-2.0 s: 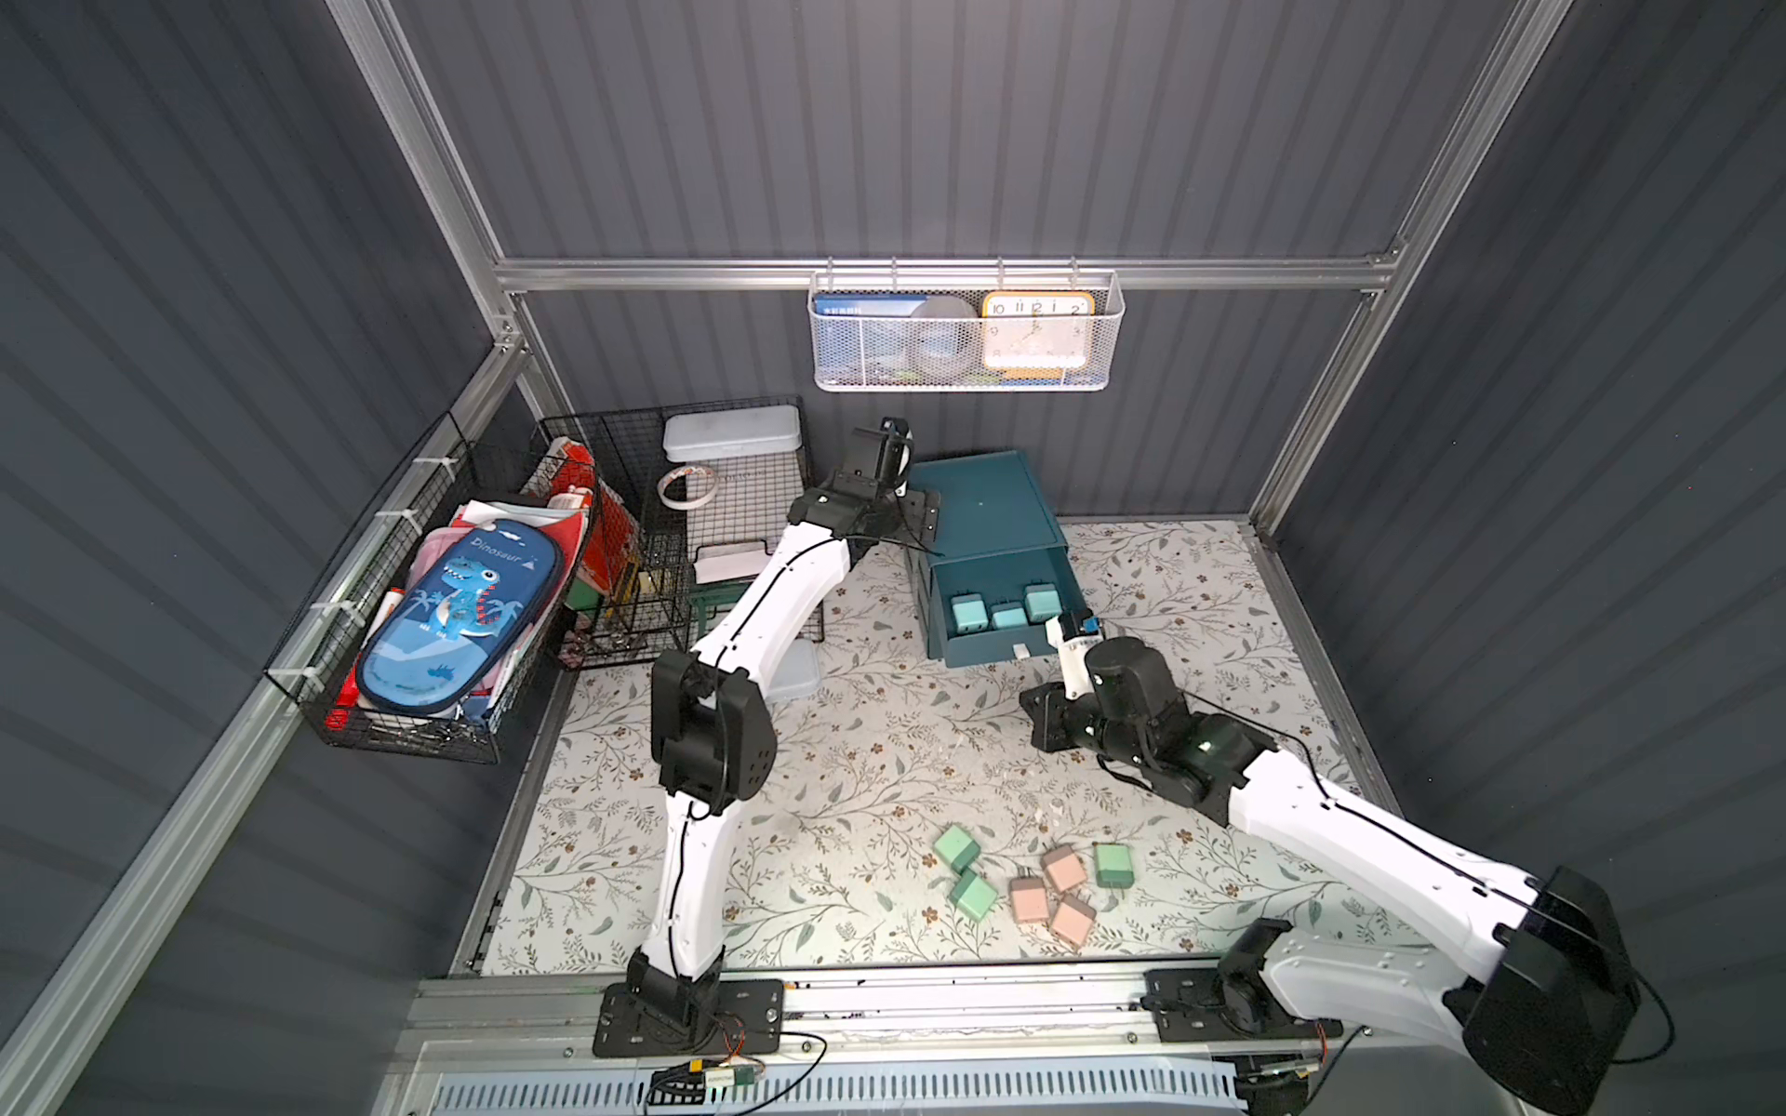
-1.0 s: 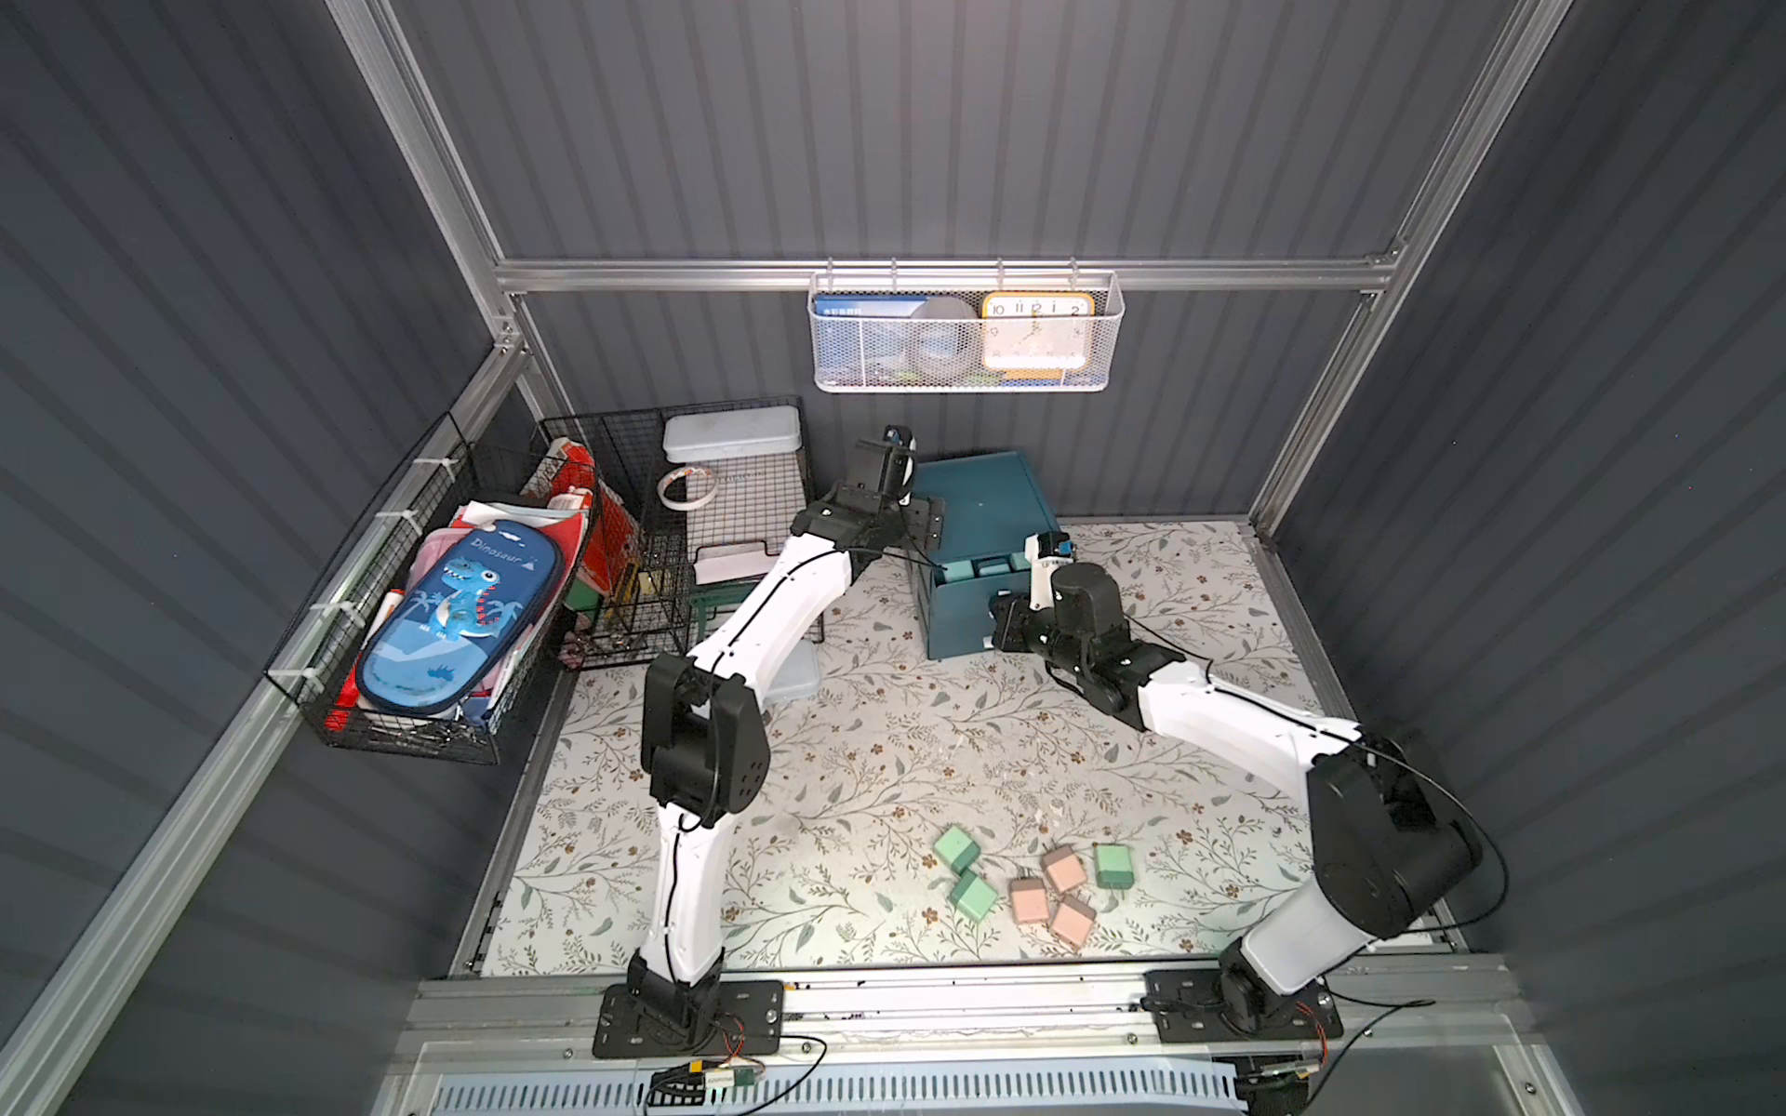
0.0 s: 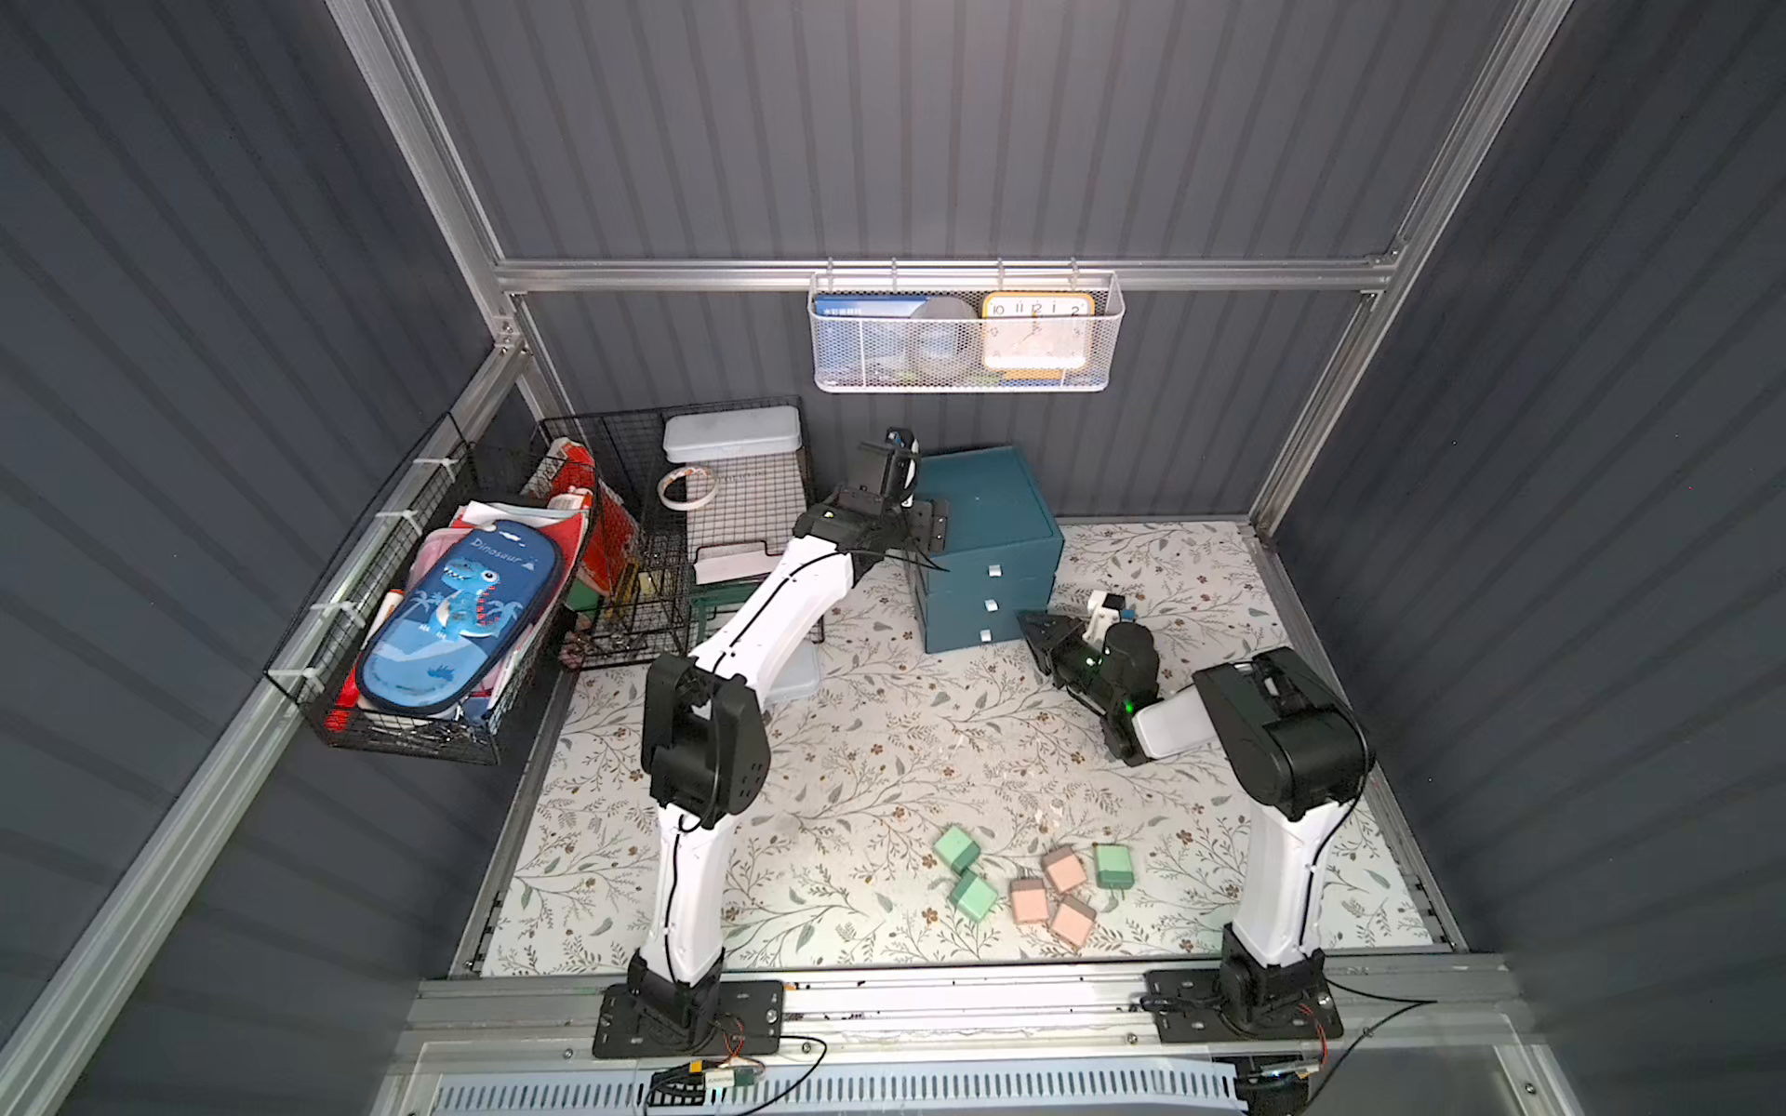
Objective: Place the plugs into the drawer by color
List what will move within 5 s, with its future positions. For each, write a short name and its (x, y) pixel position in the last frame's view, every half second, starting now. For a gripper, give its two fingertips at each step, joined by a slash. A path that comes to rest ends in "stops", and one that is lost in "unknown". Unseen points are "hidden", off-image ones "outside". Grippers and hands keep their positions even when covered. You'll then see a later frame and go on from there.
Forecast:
teal drawer: (991, 603) (991, 603) (991, 603) (991, 603) (994, 616) (997, 631) stops
robot's left gripper: (886, 510)/(942, 519) (885, 510)/(942, 519) (885, 510)/(942, 519) (885, 510)/(942, 519) (891, 508)/(947, 517) (891, 508)/(947, 517) (890, 507)/(947, 517) (880, 521)/(942, 532) (860, 546)/(925, 559) stops
robot's right gripper: (1018, 615)/(1020, 621) (1001, 597)/(1003, 608) (989, 600)/(991, 611) (984, 609)/(985, 613) (996, 642)/(996, 642) (1004, 687)/(1005, 688) (1006, 698)/(1009, 700) (991, 793)/(1013, 787) (940, 872)/(976, 834) (938, 861)/(971, 825) (945, 824)/(967, 804)

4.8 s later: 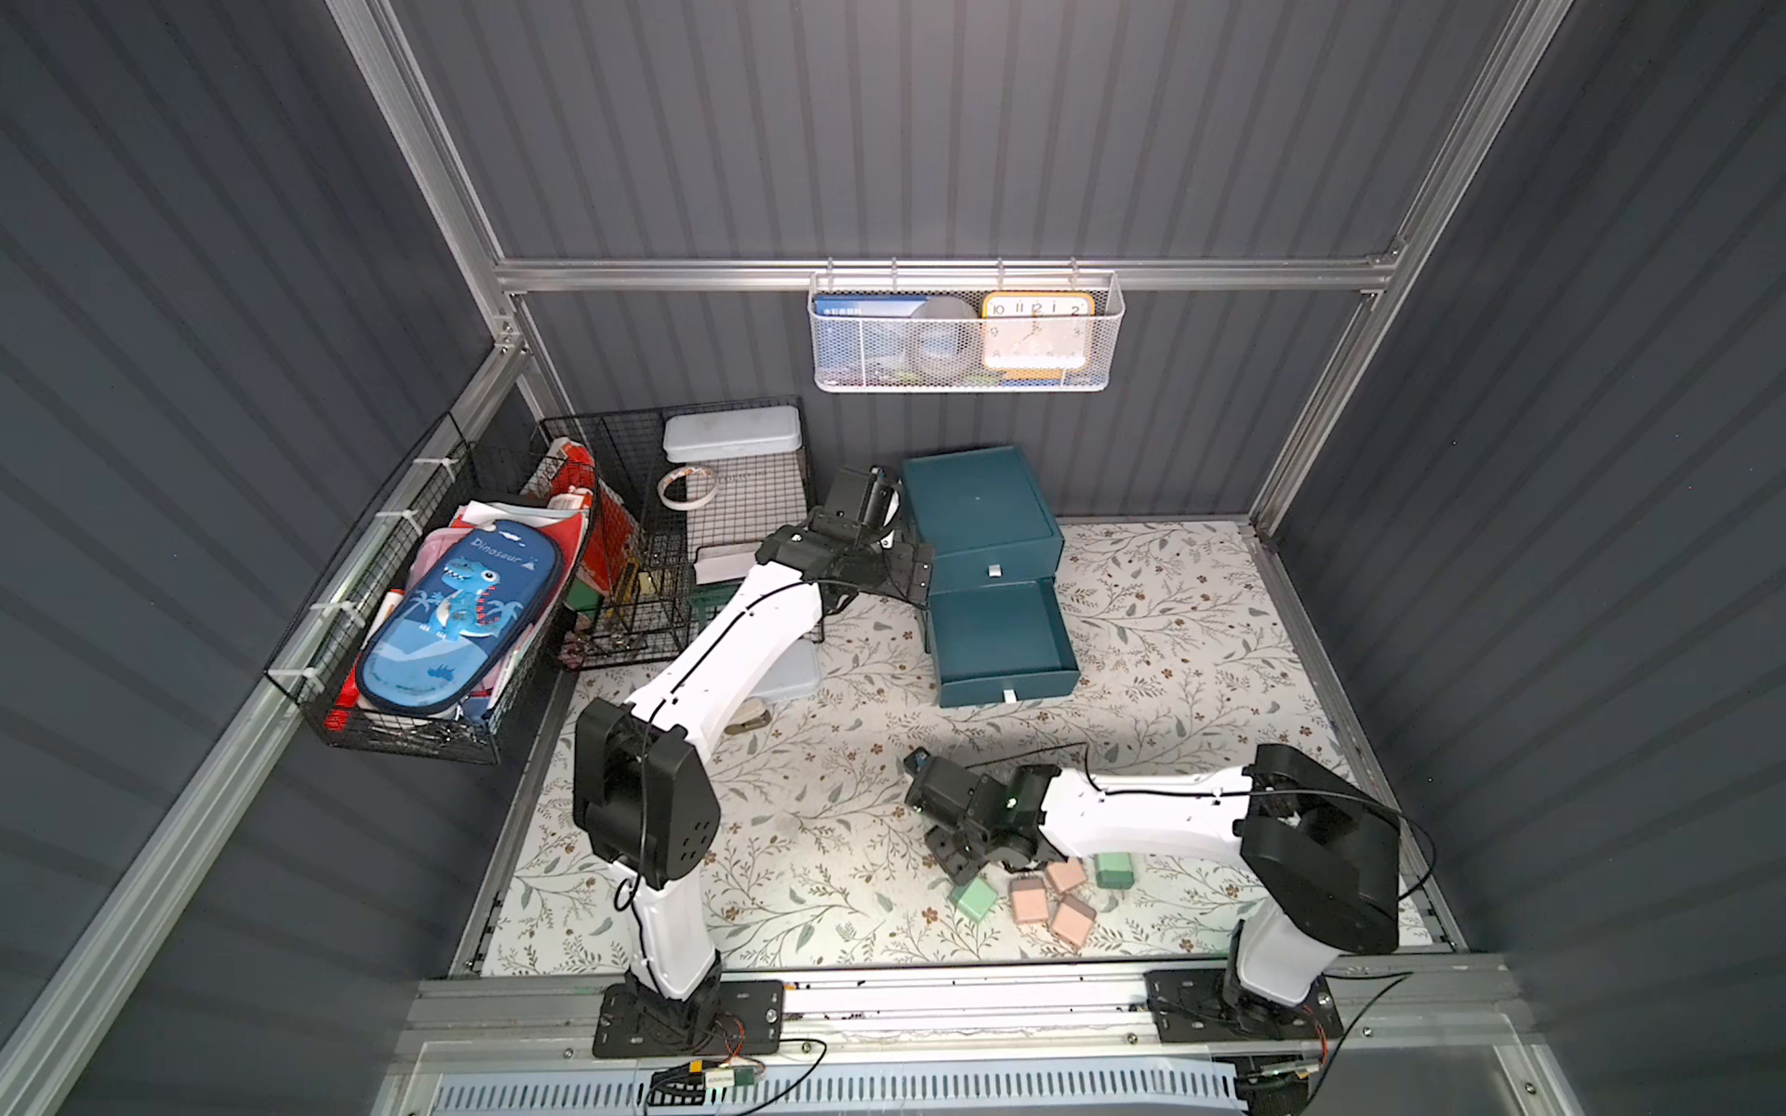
robot's left gripper: (859, 555)/(924, 568) (871, 546)/(934, 559) (877, 551)/(939, 565) (870, 495)/(937, 507) (876, 513)/(939, 525) stops
robot's right gripper: (941, 848)/(961, 827) (966, 685)/(992, 672) (1005, 632)/(1032, 625) (1016, 634)/(1043, 627) (1008, 637)/(1046, 626) (977, 720)/(1007, 695) (962, 902)/(989, 861) (960, 912)/(989, 873) (938, 805)/(963, 786) (946, 631)/(975, 624) (967, 639)/(995, 634)

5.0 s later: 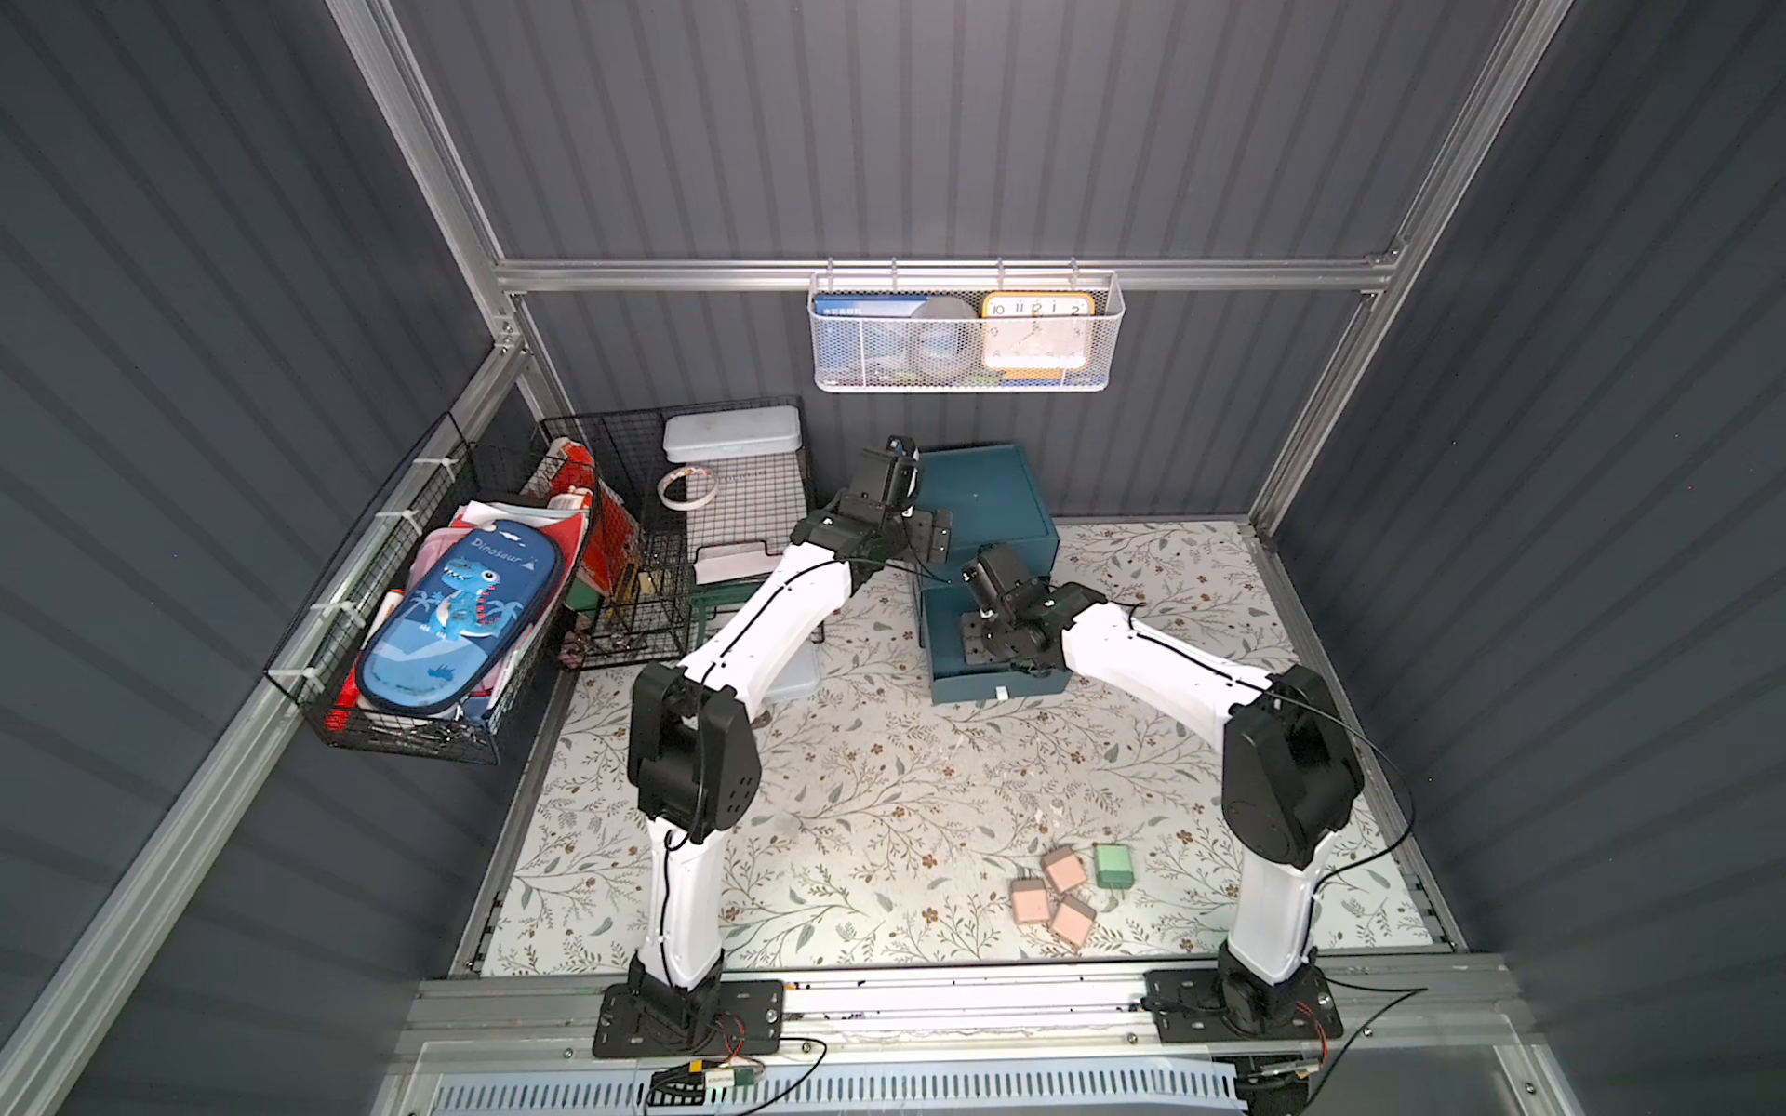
robot's right gripper: (967, 639)/(995, 634) (976, 642)/(1003, 637) (976, 633)/(1013, 625) (1116, 762)/(1156, 762) (1101, 853)/(1148, 856) (1092, 858)/(1133, 861) (1096, 850)/(1129, 852) (1078, 778)/(1111, 776) (986, 638)/(1015, 633) (937, 642)/(964, 637) (931, 651)/(968, 641)

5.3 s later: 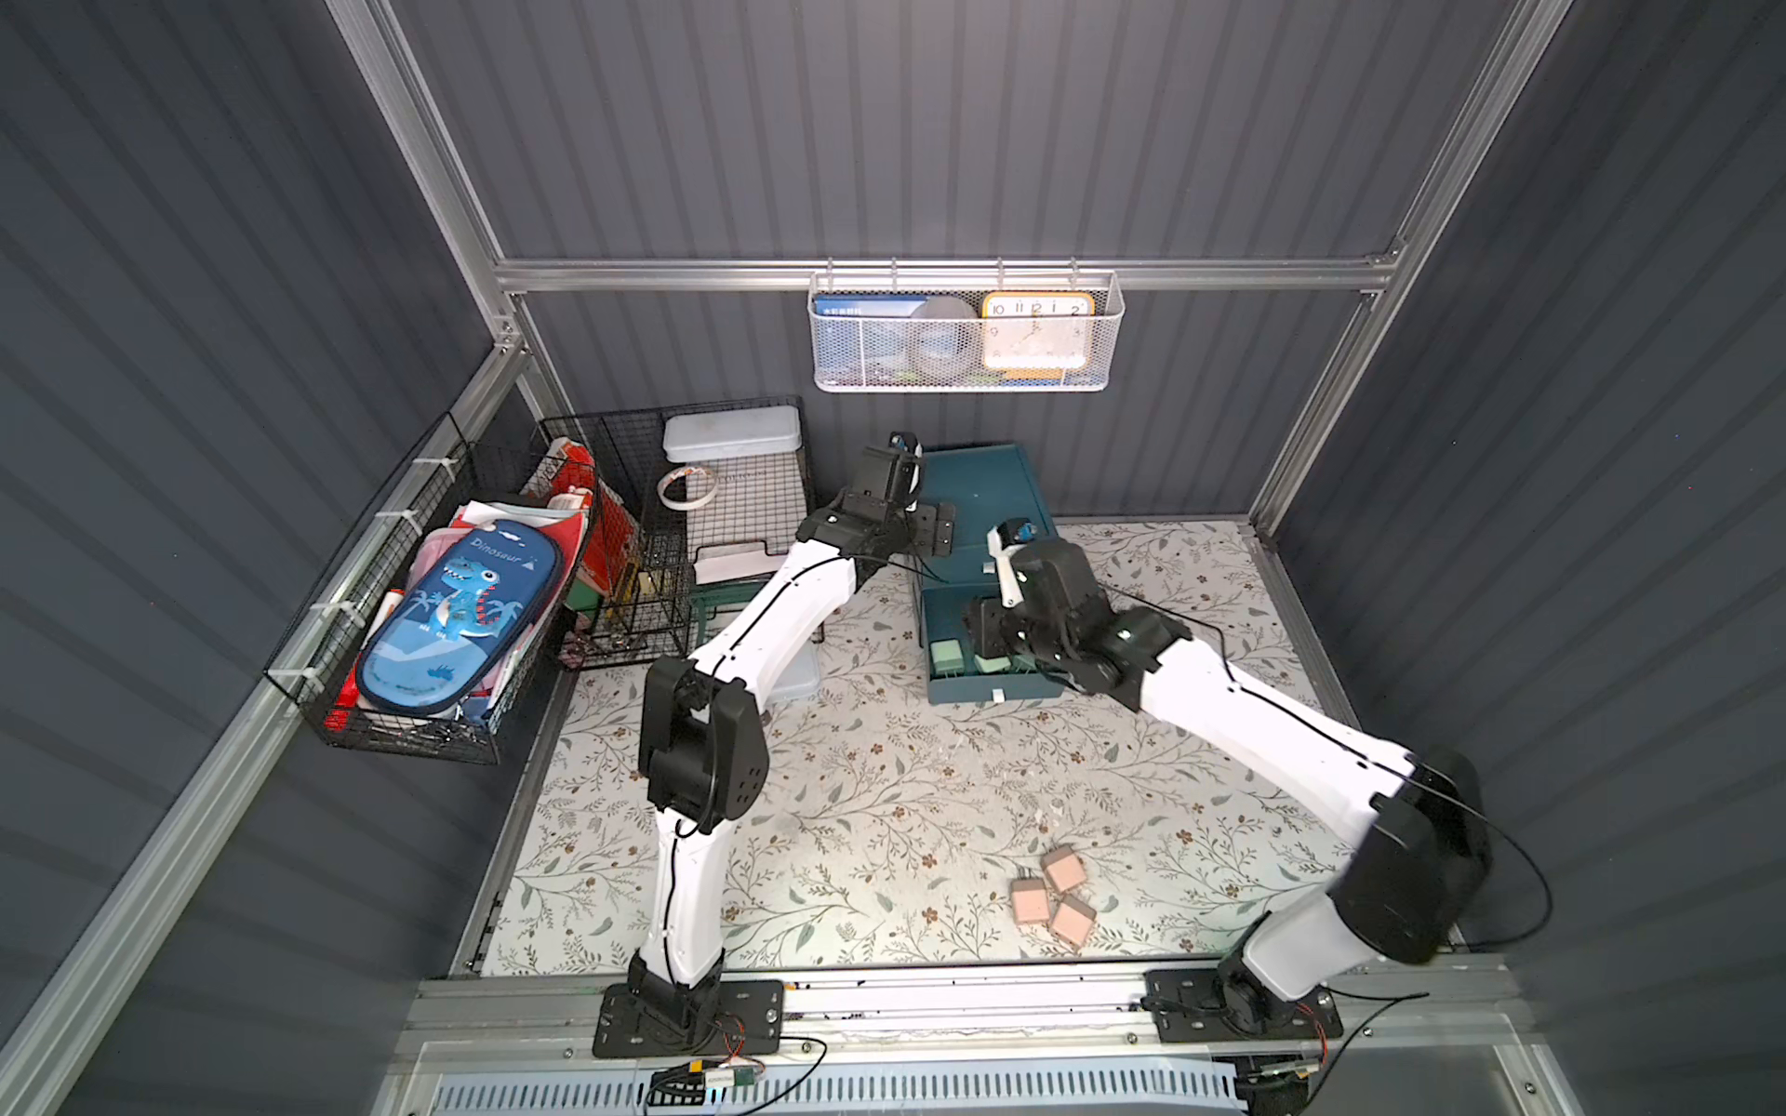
teal drawer: (994, 639) (991, 632) (989, 622) (986, 609) (984, 595) stops
green plug: (991, 653) (989, 643) (986, 629) (983, 605) hidden hidden hidden hidden hidden hidden hidden
green plug: (946, 656) (945, 645) (944, 631) (941, 607) hidden hidden hidden hidden hidden hidden hidden
robot's right gripper: (956, 615)/(989, 608) (999, 728)/(999, 728) (977, 681)/(977, 681) (980, 645)/(980, 645) (970, 598)/(970, 598) (961, 591)/(964, 594) (1001, 627)/(1005, 638) (986, 614)/(990, 627) (976, 616)/(979, 627) (976, 620)/(976, 620) (987, 647)/(987, 647)

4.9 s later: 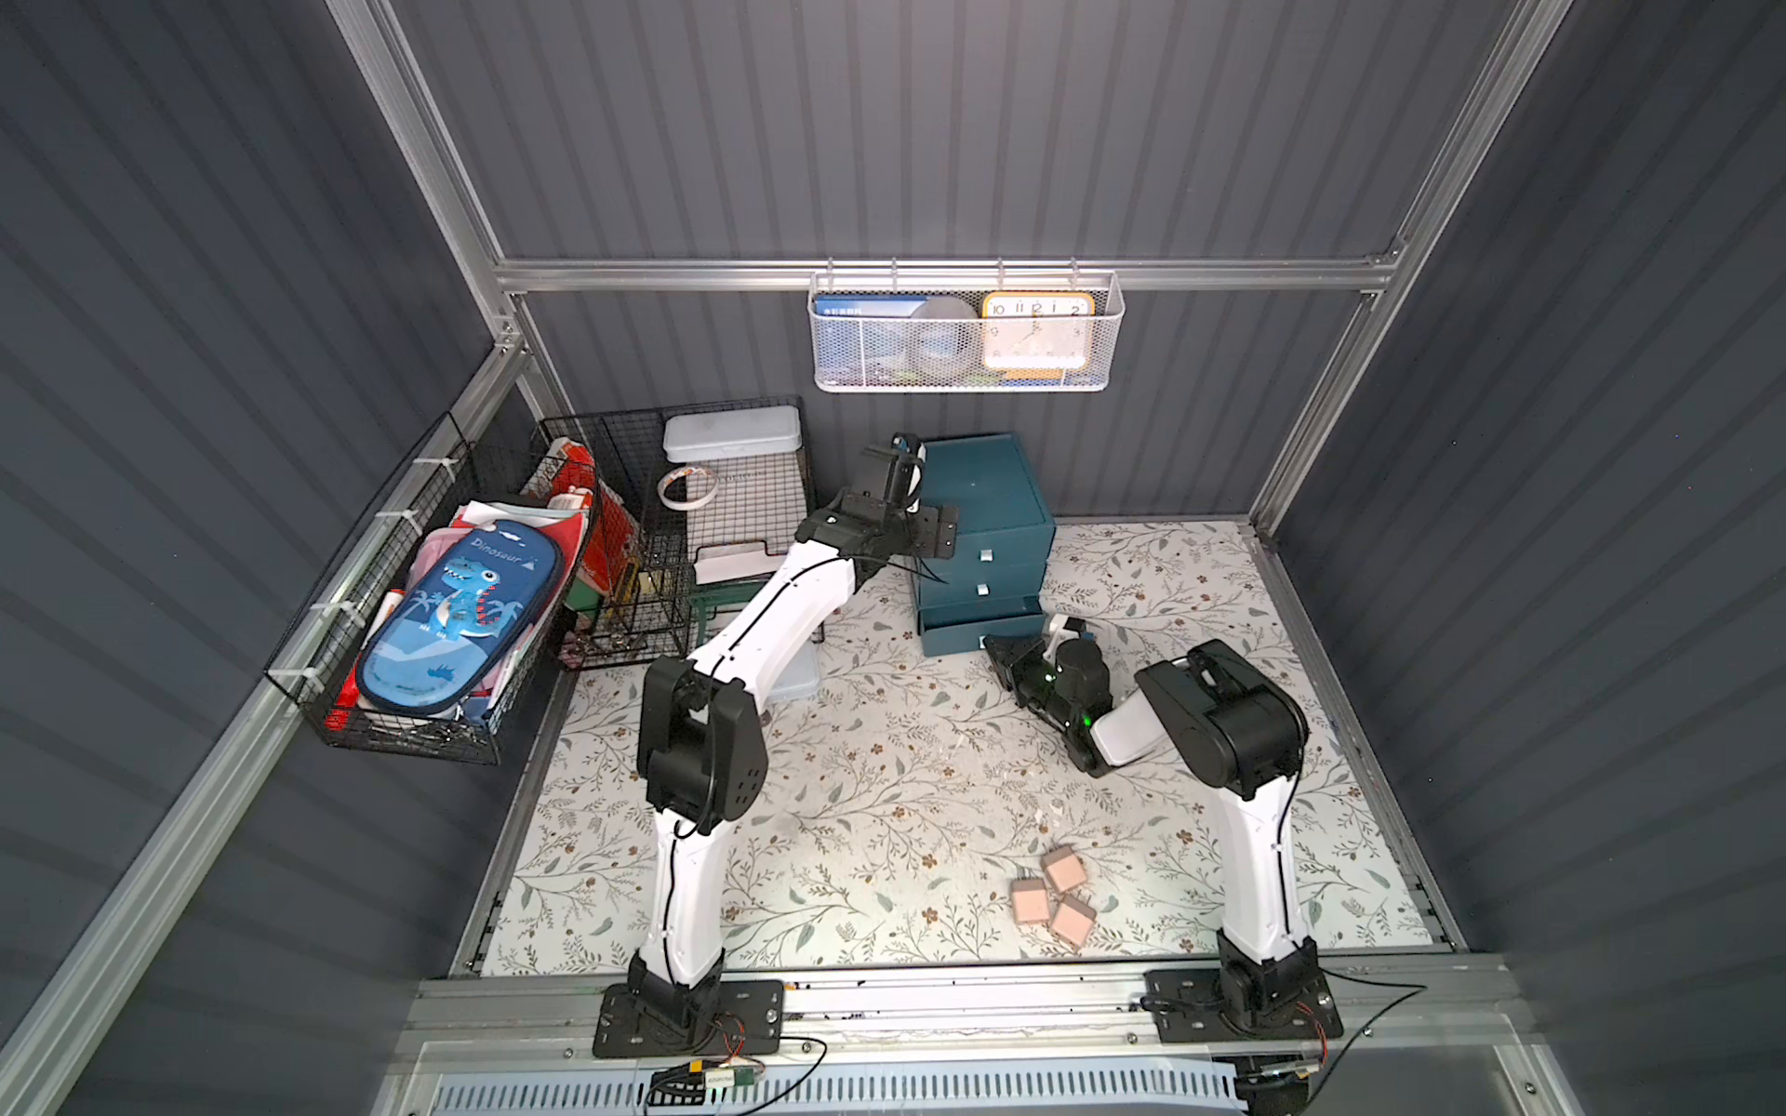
robot's right gripper: (985, 640)/(985, 641) (994, 684)/(994, 685) (997, 701)/(997, 701) (995, 691)/(996, 693) (996, 687)/(1013, 698) (1039, 822)/(1070, 818) (1055, 870)/(1094, 860) (1046, 871)/(1085, 859) (1056, 869)/(1085, 860) (1010, 687)/(1038, 682) (996, 658)/(1022, 653)

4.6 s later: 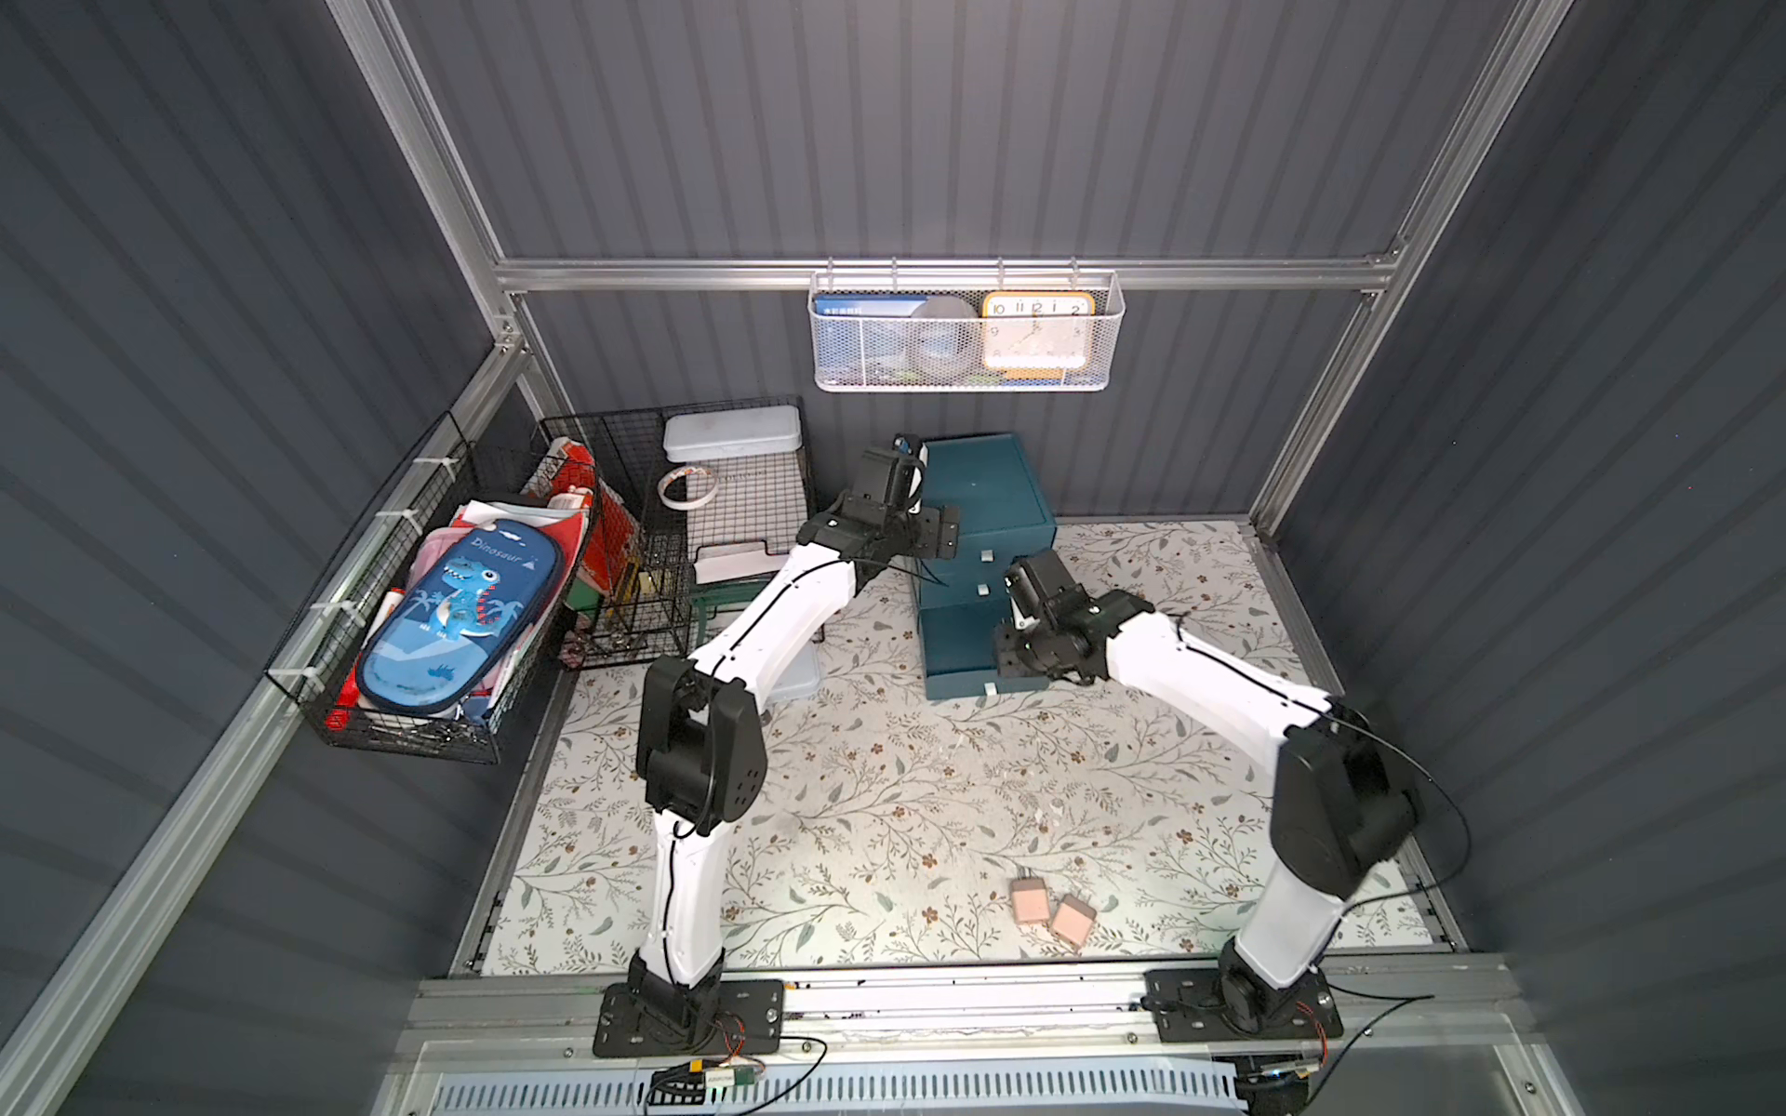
pink plug: (1027, 898) (1027, 898) (1027, 898) (1027, 898) hidden hidden hidden hidden hidden (985, 664) (985, 664)
robot's right gripper: (998, 658)/(1025, 654) (997, 659)/(1022, 654) (997, 652)/(1032, 644) (1011, 780)/(1050, 767) (1009, 891)/(1056, 880) (1005, 895)/(1048, 886) (1006, 899)/(1037, 891) (979, 713)/(1009, 708) (971, 659)/(996, 651) (969, 666)/(999, 656) (1019, 689)/(1056, 679)

